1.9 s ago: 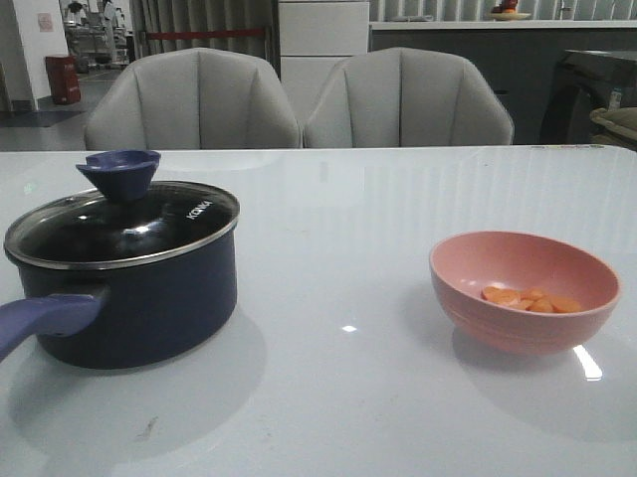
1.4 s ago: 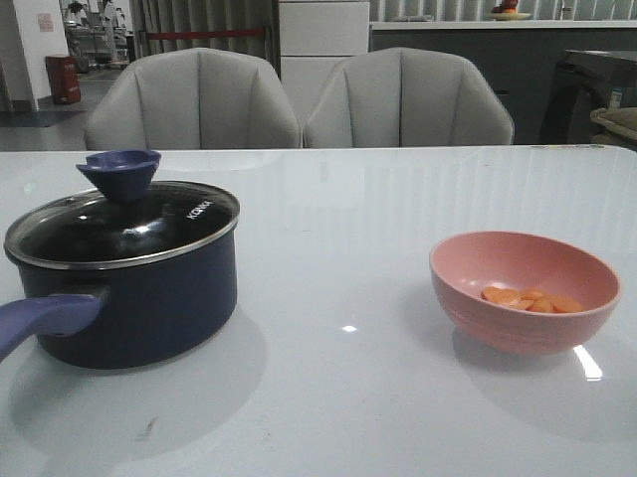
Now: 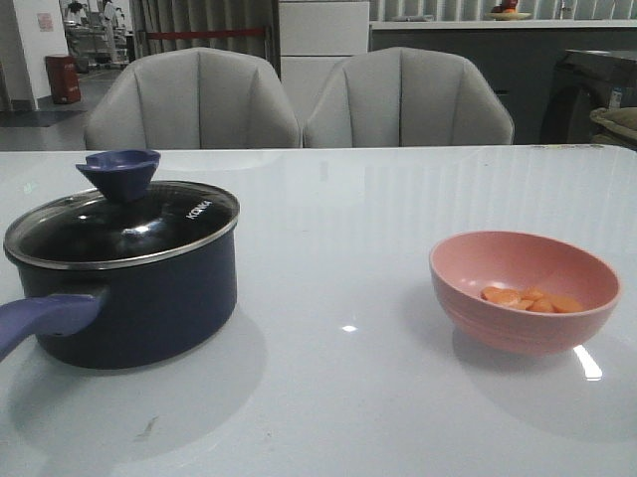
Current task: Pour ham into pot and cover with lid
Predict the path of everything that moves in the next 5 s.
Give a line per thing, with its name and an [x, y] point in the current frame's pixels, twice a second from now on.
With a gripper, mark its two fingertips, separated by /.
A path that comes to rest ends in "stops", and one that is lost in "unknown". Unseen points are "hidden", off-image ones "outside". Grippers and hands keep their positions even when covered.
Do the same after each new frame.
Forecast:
glass lid with blue knob: [121, 217] [121, 217] [121, 217] [121, 217] [121, 217] [121, 217] [122, 216] [124, 215] [118, 204] [58, 138] hidden
left gripper: outside outside outside outside [15, 84]/[52, 81] [54, 145]/[153, 143] [71, 191]/[181, 190] [81, 198]/[172, 195] [75, 188]/[163, 185] [24, 124]/[95, 120] outside

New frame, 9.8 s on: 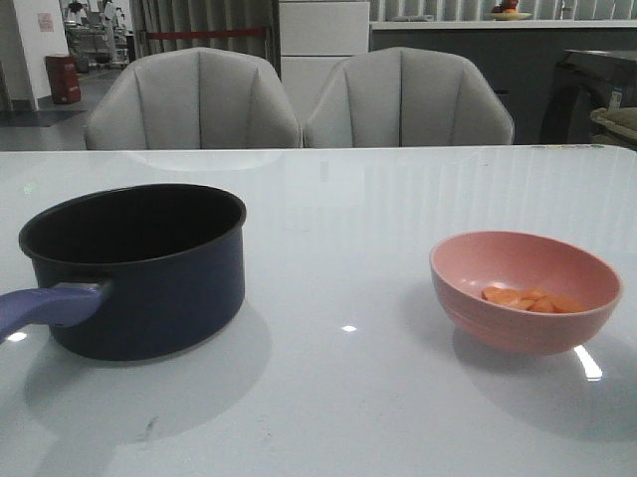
pink bowl: [525, 291] [525, 291] [525, 291] [513, 269] [417, 158] [211, 71] [140, 43] [81, 19] [89, 11] [165, 22] [280, 44]
ham slices: [532, 302] [532, 302] [532, 302] [516, 280] [418, 181] [220, 124] [158, 95] [103, 117] hidden hidden hidden
right gripper: outside [621, 209]/[635, 219] [572, 299]/[634, 306] [564, 280]/[587, 285] [465, 163]/[486, 172] [265, 72]/[284, 83] [164, 45]/[180, 59] [108, 30]/[127, 49] [110, 27]/[128, 46] [190, 30]/[208, 46] [324, 37]/[346, 47]

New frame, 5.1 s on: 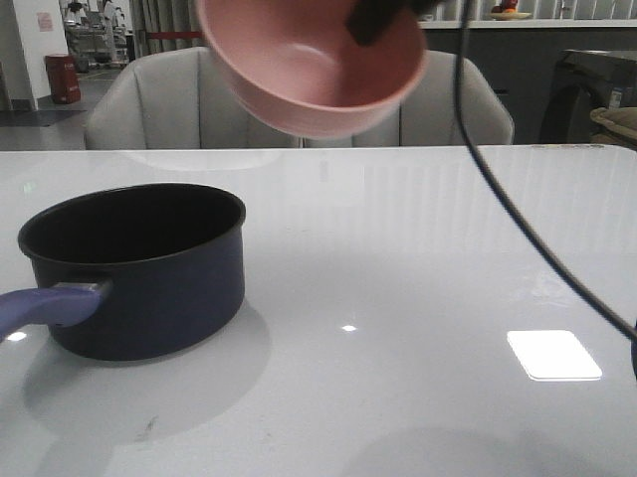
pink bowl: [312, 51] [525, 170] [538, 267] [536, 287] stops
right gripper: [360, 39]/[383, 47] [576, 163]/[599, 166] [582, 250]/[607, 251] [572, 279]/[624, 272] [581, 215]/[635, 214] outside outside outside outside outside outside

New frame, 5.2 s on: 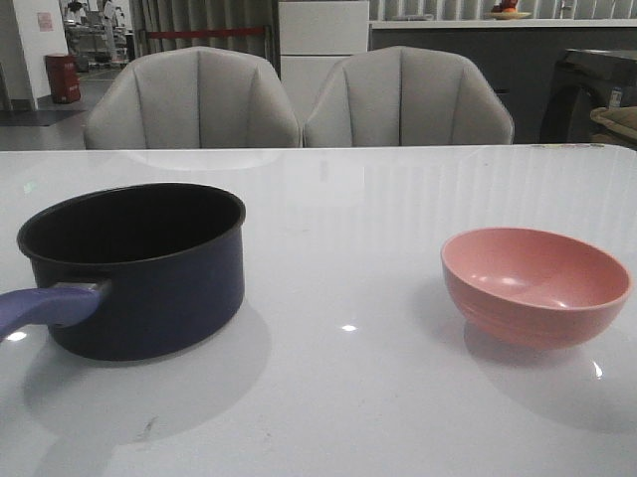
glass lid with blue knob: hidden hidden hidden hidden hidden [32, 121] [84, 147] [121, 185] [117, 208] [119, 216] [119, 216]
left gripper: outside outside outside outside outside [0, 95]/[65, 96] [49, 121]/[120, 125] [85, 157]/[163, 163] [88, 181]/[168, 185] [80, 143]/[166, 147] [2, 46]/[93, 60]

